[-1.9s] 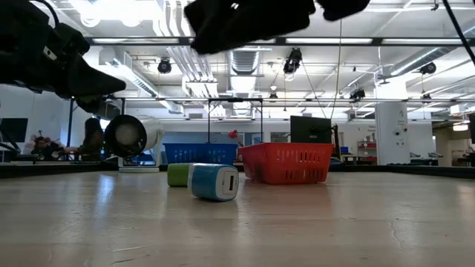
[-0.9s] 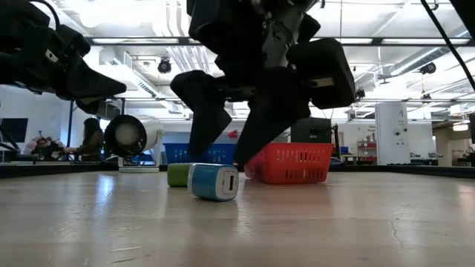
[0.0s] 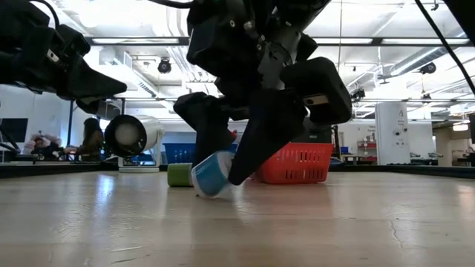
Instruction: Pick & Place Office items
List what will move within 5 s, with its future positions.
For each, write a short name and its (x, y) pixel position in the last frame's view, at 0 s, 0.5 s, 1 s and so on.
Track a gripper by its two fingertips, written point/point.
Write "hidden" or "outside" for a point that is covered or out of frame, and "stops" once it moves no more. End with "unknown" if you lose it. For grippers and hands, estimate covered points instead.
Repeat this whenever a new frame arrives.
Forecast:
blue and white USB charger: (215, 174) (218, 177) (238, 148) (257, 119) (277, 90) (281, 109) hidden hidden hidden hidden hidden
robot's right gripper: (234, 184)/(199, 180) (231, 182)/(208, 180) (240, 142)/(220, 144) (269, 88)/(258, 90) (277, 88)/(273, 91) (279, 109)/(275, 112) (270, 141)/(268, 141) (269, 135)/(267, 138) (290, 58)/(288, 65) (338, 47)/(337, 47) (356, 32)/(356, 32)

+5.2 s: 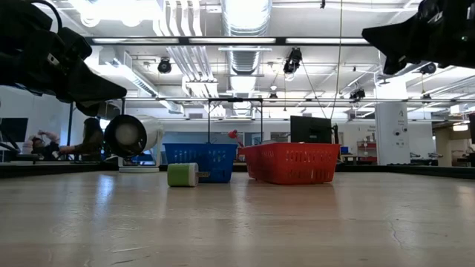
green and white USB charger: (183, 175) (183, 175) (183, 175) (183, 175) (184, 171) (185, 165) (186, 159) (171, 108) (149, 41) (139, 33) (129, 25)
robot's left gripper: (125, 94)/(125, 94) (125, 94)/(125, 94) (145, 78)/(145, 77) (190, 114)/(185, 110) (196, 158)/(183, 161) (190, 168)/(177, 176) (189, 178)/(180, 183) (196, 99)/(190, 98) (153, 47)/(147, 39) (127, 62)/(120, 54) (125, 62)/(117, 54)
robot's right gripper: (361, 32)/(361, 32) (362, 46)/(362, 46) (360, 49)/(360, 49) (360, 50)/(360, 50) (360, 54)/(360, 54) stops

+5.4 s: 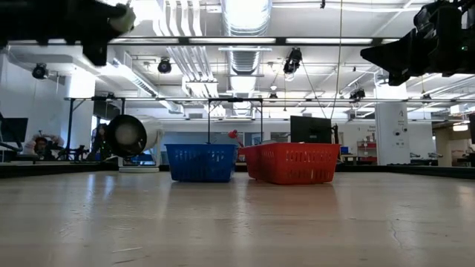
green and white USB charger: (122, 19) hidden (257, 38) (277, 113) hidden hidden hidden hidden hidden hidden hidden
robot's left gripper: (131, 28)/(126, 18) outside (272, 44)/(273, 37) (279, 132)/(280, 128) (284, 128)/(289, 118) (217, 28)/(213, 21) (138, 39)/(138, 38) (127, 59)/(126, 58) (127, 67)/(127, 67) (127, 69)/(126, 68) (126, 74)/(126, 74)
robot's right gripper: (360, 54)/(360, 54) (360, 53)/(360, 53) (360, 56)/(360, 56) (360, 55)/(360, 55) (360, 56)/(360, 56) (360, 53)/(360, 53) (362, 43)/(362, 43) stops

